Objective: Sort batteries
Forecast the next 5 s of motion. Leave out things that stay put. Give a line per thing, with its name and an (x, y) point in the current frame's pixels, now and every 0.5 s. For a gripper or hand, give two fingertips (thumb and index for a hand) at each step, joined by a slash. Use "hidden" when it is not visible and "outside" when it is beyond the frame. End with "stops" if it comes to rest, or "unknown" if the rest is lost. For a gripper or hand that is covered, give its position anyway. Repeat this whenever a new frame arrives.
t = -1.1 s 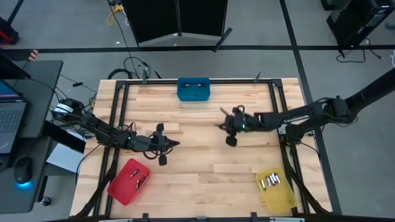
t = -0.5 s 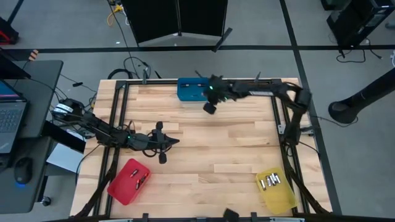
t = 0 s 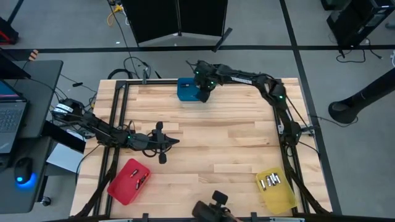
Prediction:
robot's left gripper: (180, 141)/(180, 141) (180, 141)/(180, 141) (180, 141)/(180, 141) (180, 140)/(180, 140) (182, 136)/(182, 136) (184, 130)/(184, 130) (186, 127)/(186, 127) (186, 126)/(186, 126) (178, 121)/(178, 121) (164, 121)/(164, 121) (153, 116)/(153, 116)
robot's right gripper: (203, 91)/(204, 90) (203, 94)/(204, 93) (203, 93)/(205, 90) (197, 96)/(197, 96) (199, 106)/(199, 106) (215, 119)/(215, 119) (228, 119)/(228, 119) (234, 120)/(234, 120) (241, 119)/(241, 119) (243, 119)/(243, 119) (248, 114)/(248, 114)

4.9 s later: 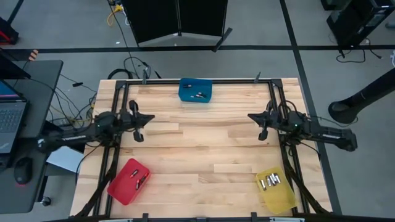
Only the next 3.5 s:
human hand: outside outside outside outside outside outside (23, 191)/(10, 176) (29, 177)/(19, 162)
robot's left gripper: (156, 117)/(156, 117) (151, 111)/(151, 111) stops
robot's right gripper: (248, 115)/(248, 115) (248, 110)/(248, 110) (250, 104)/(250, 104) stops

